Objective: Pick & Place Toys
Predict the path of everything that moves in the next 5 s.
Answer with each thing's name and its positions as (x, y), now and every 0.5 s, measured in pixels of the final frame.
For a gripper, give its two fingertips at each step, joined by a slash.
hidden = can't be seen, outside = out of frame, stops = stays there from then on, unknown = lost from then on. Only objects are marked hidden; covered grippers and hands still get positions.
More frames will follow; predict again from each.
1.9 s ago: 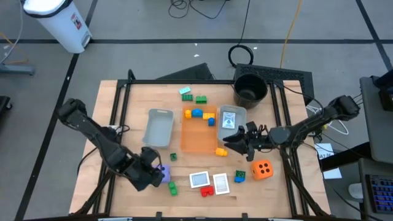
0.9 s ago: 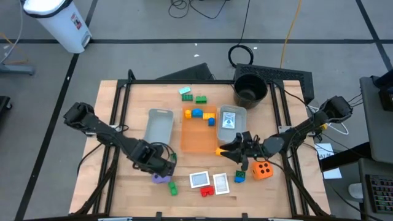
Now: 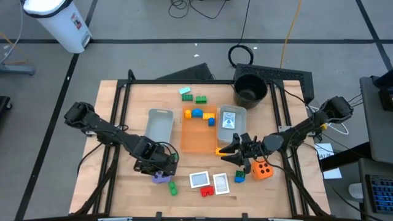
robot's left gripper: (154, 175)/(166, 176) (155, 172)/(172, 173) (151, 172)/(167, 170) (150, 174)/(167, 172) (153, 174)/(170, 172) (157, 174)/(173, 173) (157, 170)/(173, 170) (158, 170)/(172, 170) (161, 168)/(170, 169) (161, 166)/(167, 166) (161, 164)/(166, 164)

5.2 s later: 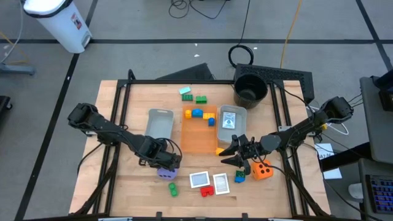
purple die: (167, 170) (165, 168) (167, 153) (164, 136) (157, 120) (156, 118) (158, 119) (160, 119) (161, 118) (165, 120) (165, 120)
robot's left gripper: (161, 164)/(166, 165) (159, 162)/(164, 163) (159, 150)/(163, 150) (160, 122)/(163, 123) (151, 114)/(154, 115) (152, 116)/(155, 117) (153, 119)/(155, 119) (155, 118)/(157, 118) (156, 117)/(158, 117) (158, 119)/(160, 119) (159, 119)/(160, 119)
robot's right gripper: (221, 161)/(219, 156) (221, 161)/(219, 156) (221, 161)/(219, 156) (220, 161)/(219, 155) (217, 150)/(216, 145) (214, 139)/(214, 135) (214, 134)/(214, 130) (213, 129)/(214, 126) stops

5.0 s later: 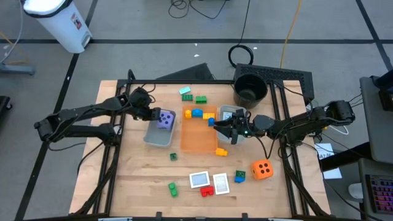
robot's left gripper: (159, 119)/(160, 119) (157, 118)/(161, 118) (158, 114)/(163, 114) (157, 117)/(160, 117) (164, 122)/(162, 125) (169, 141)/(168, 145) (172, 146)/(172, 150) stops
robot's right gripper: (213, 127)/(214, 123) (213, 127)/(214, 123) (213, 127)/(214, 123) (214, 126)/(214, 123) (214, 129)/(214, 125) (216, 156)/(216, 150) (228, 157)/(228, 151) (226, 158)/(227, 151) (224, 156)/(225, 150) stops

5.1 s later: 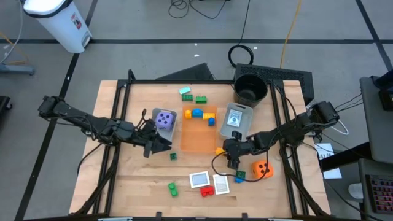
robot's right gripper: (223, 155)/(224, 149) (224, 157)/(224, 151) (224, 155)/(225, 149) (224, 154)/(224, 151) (221, 158)/(222, 155) (221, 161)/(221, 157) (221, 153)/(221, 150) (232, 154)/(232, 154) (257, 133)/(257, 133) (255, 124)/(255, 124) (248, 120)/(248, 120)

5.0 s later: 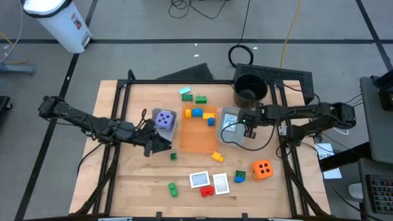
robot's left gripper: (173, 144)/(172, 148) (174, 136)/(174, 140) stops
robot's right gripper: (248, 120)/(248, 120) (238, 123)/(238, 123) (229, 152)/(229, 152) (222, 174)/(222, 174) (219, 169)/(218, 162) (212, 172)/(210, 160) (214, 162)/(215, 151) (215, 163)/(218, 153) (217, 162)/(221, 153) stops

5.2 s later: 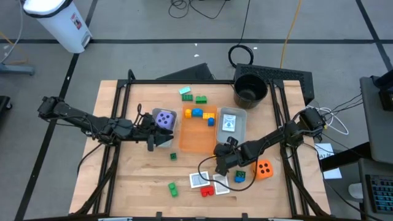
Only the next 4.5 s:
yellow toy brick: (218, 157) (218, 157) (218, 158) (207, 151) (194, 143) (186, 137) (188, 136) (189, 134) (188, 131) (187, 128)
robot's left gripper: (174, 133)/(174, 137) (174, 133)/(174, 137) (174, 133)/(174, 137) (175, 133)/(175, 137) (187, 131)/(189, 134) (194, 130)/(197, 133) (194, 128)/(196, 132) (195, 123)/(196, 128) (179, 109)/(181, 114) (163, 111)/(164, 117)
robot's right gripper: (216, 159)/(219, 153) (217, 160)/(219, 155) (217, 161)/(220, 156) (211, 157)/(213, 152) (202, 140)/(203, 134) (206, 134)/(206, 132) (204, 134)/(204, 131) (200, 131)/(201, 128) (191, 126)/(193, 117) (176, 133)/(181, 126)

